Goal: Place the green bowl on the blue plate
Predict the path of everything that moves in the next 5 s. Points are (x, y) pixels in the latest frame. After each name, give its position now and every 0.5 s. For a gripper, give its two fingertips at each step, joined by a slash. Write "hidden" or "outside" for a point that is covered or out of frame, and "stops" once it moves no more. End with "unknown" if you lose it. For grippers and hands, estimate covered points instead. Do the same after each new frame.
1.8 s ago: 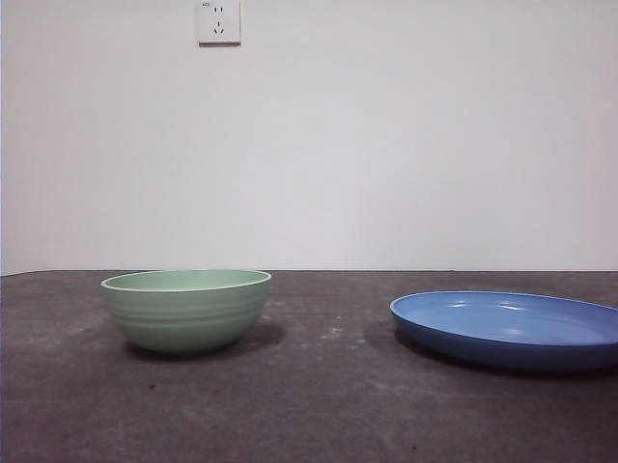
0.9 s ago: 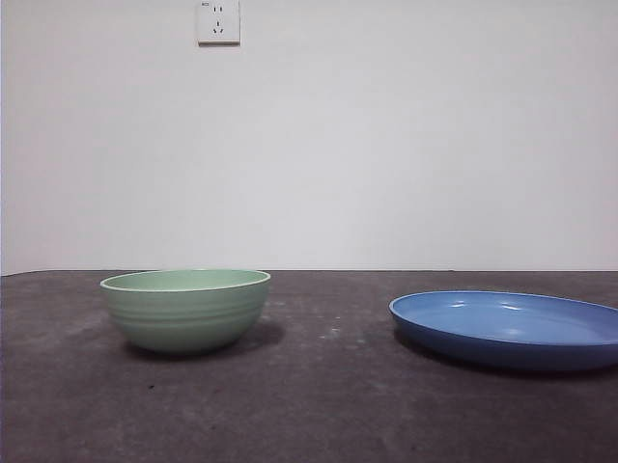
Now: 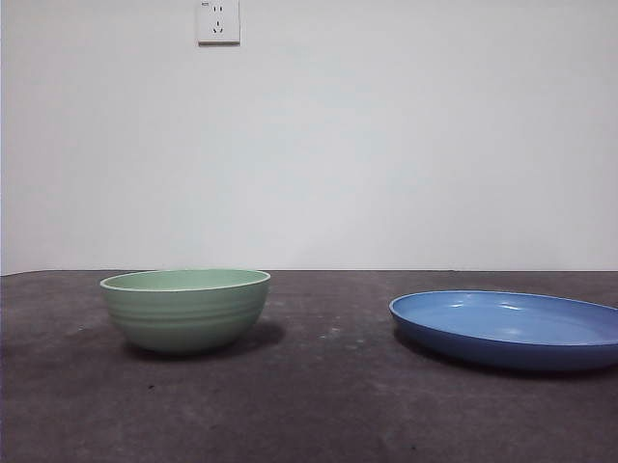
green bowl: (185, 311) (185, 311) (185, 311) (185, 311) (185, 311) (185, 311) (185, 311) (185, 311) (187, 311) (191, 308) (210, 274)
left gripper: outside (2, 69)/(7, 63) (23, 31)/(32, 24) (15, 67)/(53, 23) (28, 103)/(90, 40) (78, 167)/(146, 137) (93, 257)/(162, 248) (105, 298)/(163, 293) (115, 293)/(146, 293) (124, 288)/(140, 288) (142, 255)/(157, 254)

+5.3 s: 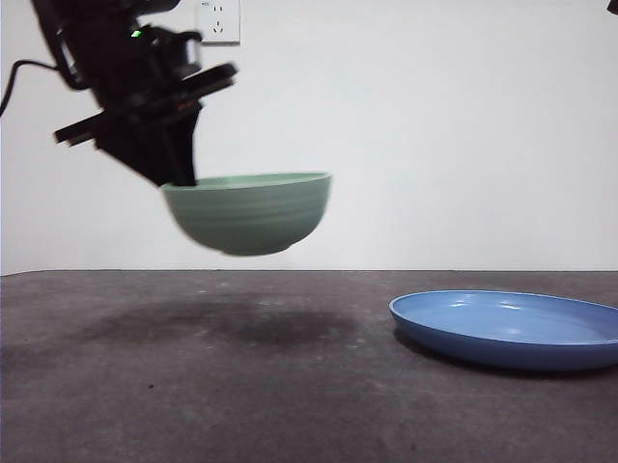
green bowl: (247, 212) (323, 152) (409, 181) (479, 239) (494, 293) (506, 298) (508, 304) stops
left gripper: (175, 196)/(190, 193) (249, 148)/(263, 144) (334, 179)/(346, 174) (403, 234)/(415, 229) (415, 283)/(428, 279) (424, 287)/(437, 284) (412, 278)/(452, 272) outside outside outside (157, 68)/(181, 5)

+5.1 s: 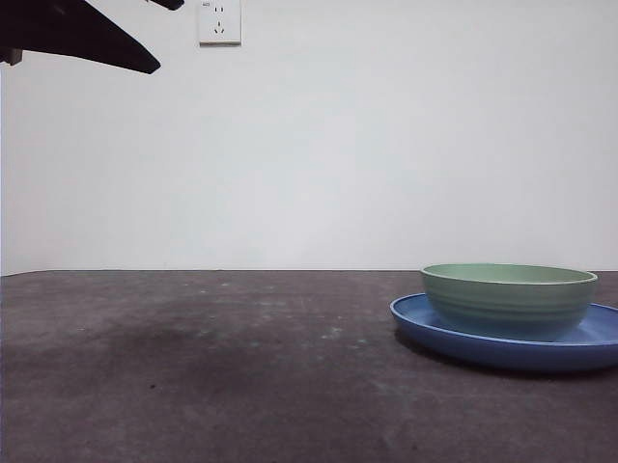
green bowl: (508, 304) (508, 304) (508, 304) (508, 304) (507, 299) (477, 269) (407, 213) (309, 272) (309, 301) stops
blue plate: (512, 330) (512, 330) (512, 330) (512, 330) (512, 326) (490, 297) (417, 241) (319, 302) (315, 327) stops
right gripper: outside outside (608, 269)/(616, 282) (602, 318)/(616, 330) (610, 318)/(616, 322) (584, 272)/(595, 276) (513, 224)/(522, 225) (418, 282)/(428, 286) (410, 308)/(428, 316) (420, 226)/(455, 248) (476, 80)/(513, 113)

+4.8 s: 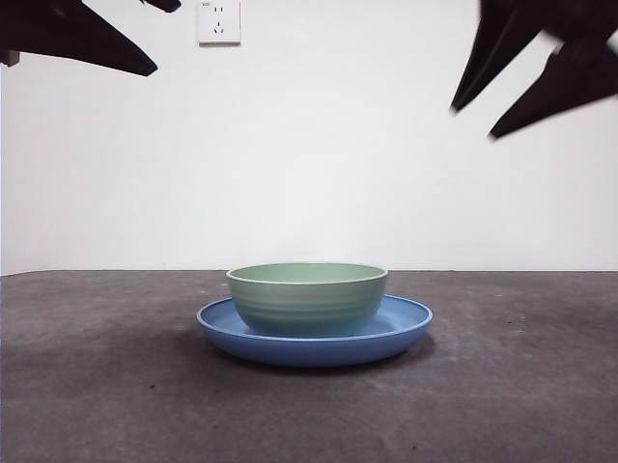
left gripper: (154, 70)/(178, 7) (154, 70)/(178, 7) (154, 70)/(178, 7) (156, 67)/(176, 11) (162, 45)/(168, 35) (162, 45)/(168, 35) outside outside outside outside outside
right gripper: (454, 109)/(492, 135) (513, 31)/(549, 75) (545, 59)/(580, 104) (547, 72)/(579, 111) (557, 85)/(569, 95) stops

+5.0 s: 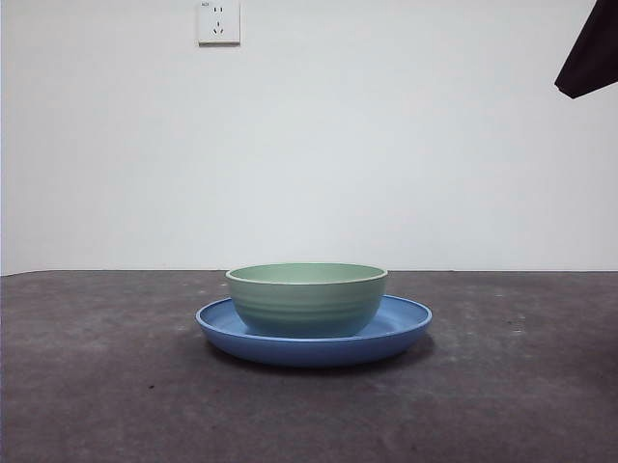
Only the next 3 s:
right gripper: (557, 85)/(569, 95) (557, 85)/(569, 95) (559, 75)/(570, 85) (566, 37)/(576, 47) outside outside outside

